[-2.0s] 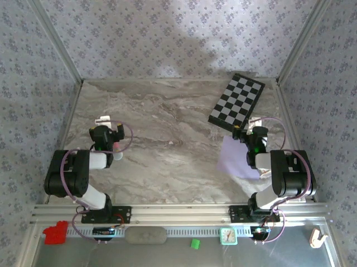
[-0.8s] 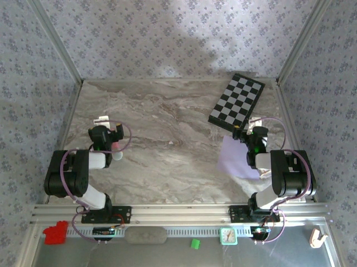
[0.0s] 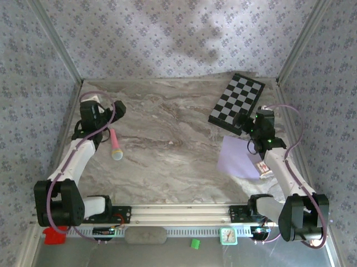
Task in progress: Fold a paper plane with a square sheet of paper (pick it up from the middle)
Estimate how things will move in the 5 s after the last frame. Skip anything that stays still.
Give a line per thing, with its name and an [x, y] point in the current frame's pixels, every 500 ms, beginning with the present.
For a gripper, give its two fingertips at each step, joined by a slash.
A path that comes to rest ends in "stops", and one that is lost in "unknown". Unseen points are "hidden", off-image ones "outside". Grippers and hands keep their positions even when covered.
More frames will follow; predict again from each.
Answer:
purple square paper sheet: [241, 157] [241, 157] [234, 156] [194, 149] [175, 145] [175, 145] [175, 145] [172, 148] [170, 151] stops
robot's left gripper: [106, 114]/[121, 105] [137, 125]/[151, 119] [138, 131]/[153, 125] [131, 134]/[146, 126] [131, 132]/[147, 124] [158, 142]/[176, 140] [163, 148]/[182, 150] [157, 157]/[176, 160] [161, 151]/[180, 153] [162, 153]/[179, 154] [163, 153]/[172, 153]
robot's right gripper: [239, 117]/[256, 126] [222, 145]/[239, 154] [212, 147]/[229, 155] [166, 139]/[180, 147] [171, 124]/[185, 132] [206, 126]/[223, 134] [209, 128]/[225, 136] [209, 128]/[225, 137] stops

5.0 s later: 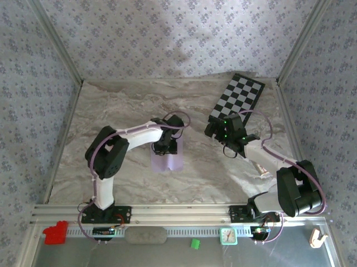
purple square paper sheet: [167, 151] [172, 149] [176, 148] stops
robot's left gripper: [163, 153]/[172, 153] [176, 134]/[180, 133] [175, 146]/[177, 145] [172, 150]/[174, 149] [171, 151]/[173, 150] [165, 151]/[172, 149] stops
robot's right gripper: [209, 130]/[225, 139] [202, 126]/[214, 133] [194, 135]/[199, 138] [183, 142]/[185, 143] [181, 147]/[183, 147] [181, 147]/[184, 147] [182, 141]/[185, 142] [202, 138]/[205, 140] [203, 137]/[207, 139] [201, 139]/[204, 140] [184, 147]/[187, 149]

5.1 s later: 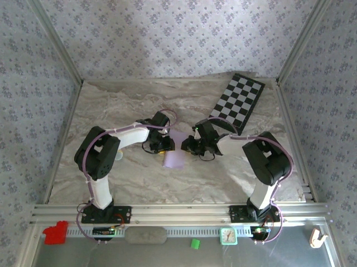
robot's left gripper: [165, 152]/[173, 151] [165, 152]/[173, 151] [163, 147]/[170, 146] [172, 148]/[175, 147] [172, 154]/[174, 153] [170, 154]/[171, 154] [160, 153]/[162, 153] [169, 149]/[171, 148] [162, 150]/[163, 149] [168, 143]/[169, 142] [166, 144]/[167, 144]

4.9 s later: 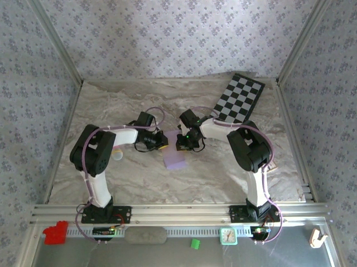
robot's left gripper: [167, 145]/[168, 145] [155, 136]/[156, 136] [165, 136]/[166, 136] [157, 133]/[158, 133] [159, 139]/[160, 139] [167, 153]/[168, 152] [162, 158]/[163, 157] [166, 154]/[167, 154] [167, 160]/[168, 160] [166, 168]/[168, 167] [163, 171]/[164, 171]

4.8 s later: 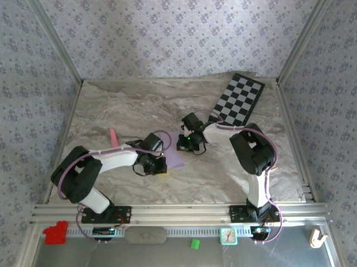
robot's left gripper: [164, 173]/[165, 172] [165, 156]/[167, 156] [168, 160]/[169, 160] [167, 165]/[168, 165] [161, 174]/[162, 174] [163, 156]/[165, 155] [167, 145]/[170, 143] [168, 145]/[171, 142] [164, 145]/[167, 142] stops
robot's right gripper: [181, 152]/[182, 152] [181, 152]/[182, 152] [181, 152]/[182, 152] [181, 152]/[182, 152] [181, 152]/[182, 152] [179, 149]/[180, 149] [182, 141]/[187, 143] [191, 146]/[198, 149] [189, 151]/[195, 154] [181, 156]/[187, 160] [180, 157]/[184, 161]

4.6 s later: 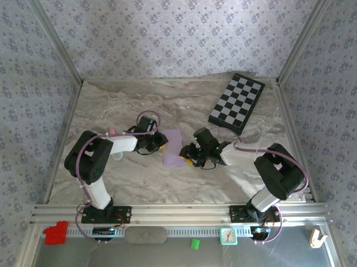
robot's right gripper: [181, 156]/[186, 160] [179, 157]/[184, 161] [180, 158]/[183, 161] [181, 158]/[182, 159] [183, 158]/[183, 158] [184, 158]/[184, 158] [180, 153]/[180, 153] [175, 153]/[175, 153] [175, 154]/[175, 154] [174, 153]/[174, 153] [173, 151]/[173, 151]

